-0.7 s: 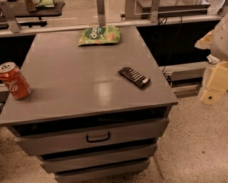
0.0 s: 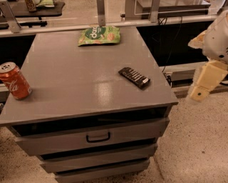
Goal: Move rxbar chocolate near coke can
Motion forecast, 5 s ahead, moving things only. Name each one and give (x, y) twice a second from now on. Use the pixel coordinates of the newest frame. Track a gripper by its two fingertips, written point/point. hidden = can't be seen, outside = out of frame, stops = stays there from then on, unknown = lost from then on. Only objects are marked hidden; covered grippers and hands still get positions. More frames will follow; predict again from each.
black chocolate rxbar: (134, 78) (134, 78) (134, 78) (134, 77) (134, 76) (134, 74) (133, 74) (133, 72) (135, 66) (117, 70) (87, 70)
robot gripper: (192, 102)/(191, 89) (166, 88)/(168, 76) (148, 83)/(151, 71) (137, 81)/(141, 71) (135, 80)/(138, 72) (133, 78)/(135, 72) (132, 78)/(134, 73) (132, 76)/(134, 71) (134, 70)/(136, 65) (117, 74)/(119, 68) (87, 74)/(89, 69)

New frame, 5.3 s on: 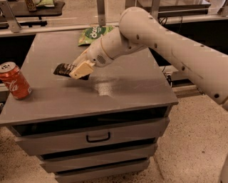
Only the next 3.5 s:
black chocolate rxbar: (72, 72) (56, 78) (47, 82) (48, 85) (49, 88) stops
robot gripper: (72, 76)/(74, 70) (57, 82)/(59, 76) (48, 86)/(50, 80) (47, 89)/(50, 79) (46, 91)/(50, 78) (61, 86)/(65, 74) (76, 80)/(81, 69) (86, 76)/(91, 66)

